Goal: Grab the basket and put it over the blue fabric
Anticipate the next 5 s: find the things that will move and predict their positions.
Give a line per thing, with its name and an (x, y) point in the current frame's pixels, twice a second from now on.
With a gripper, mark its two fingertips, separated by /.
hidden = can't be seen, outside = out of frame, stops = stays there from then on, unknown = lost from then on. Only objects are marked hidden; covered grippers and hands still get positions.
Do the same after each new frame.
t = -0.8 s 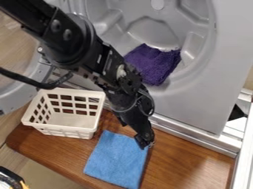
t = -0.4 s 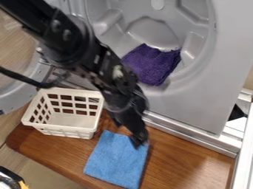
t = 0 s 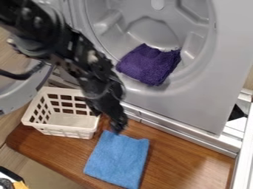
white plastic basket: (64, 114) (64, 114) (64, 114) (64, 114) (64, 115) (66, 117) (78, 122) (108, 132) (148, 146) (182, 158) (187, 159)
blue cloth: (118, 159) (118, 159) (118, 159) (118, 159) (118, 159) (118, 159) (118, 159) (122, 158) (129, 157) (136, 155) (140, 152)
black robot gripper: (119, 131)/(97, 115) (90, 131)/(73, 114) (74, 138)/(63, 118) (74, 141)/(69, 125) (79, 141)/(75, 130) (85, 141)/(83, 135) (94, 144)/(92, 138) (118, 156)/(119, 150) (153, 174)/(156, 169) (183, 188)/(188, 185) (184, 188)/(189, 188)

